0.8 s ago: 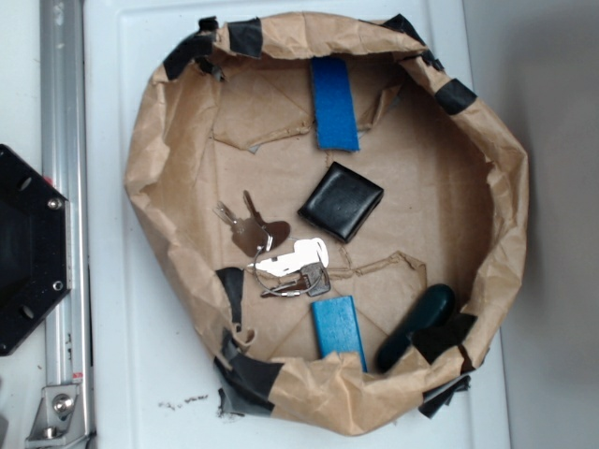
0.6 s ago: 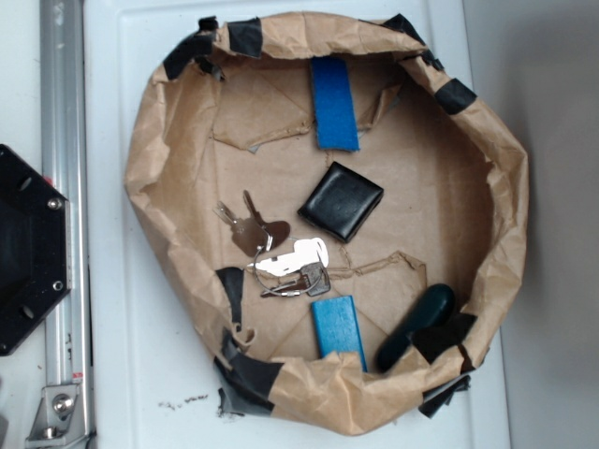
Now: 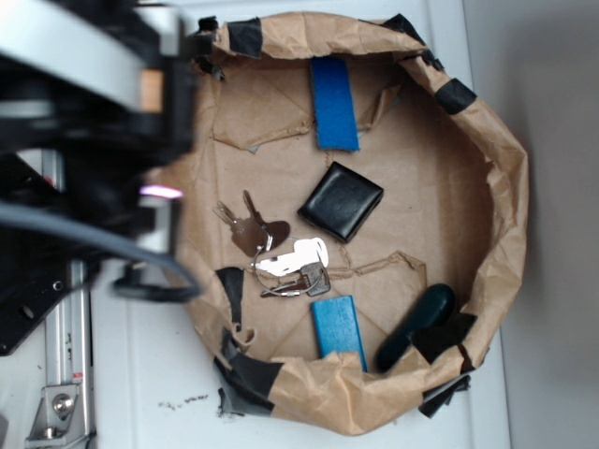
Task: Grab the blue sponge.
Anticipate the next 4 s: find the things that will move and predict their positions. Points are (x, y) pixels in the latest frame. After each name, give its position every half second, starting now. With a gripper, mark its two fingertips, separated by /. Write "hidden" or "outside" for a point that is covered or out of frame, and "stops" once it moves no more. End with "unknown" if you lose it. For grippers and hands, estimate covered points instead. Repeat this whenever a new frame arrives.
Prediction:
blue sponge: (334, 103) (335, 103) (339, 106) (342, 109) (342, 113) (335, 119) (335, 133) (348, 153) (360, 150)
robot gripper: (117, 201)/(126, 89) (253, 183)/(302, 97) (279, 161)/(325, 92) (305, 139)/(347, 87) (318, 127)/(356, 89) (314, 130)/(345, 101) (313, 143)/(337, 116) (316, 170)/(332, 129) (316, 173)/(328, 122)

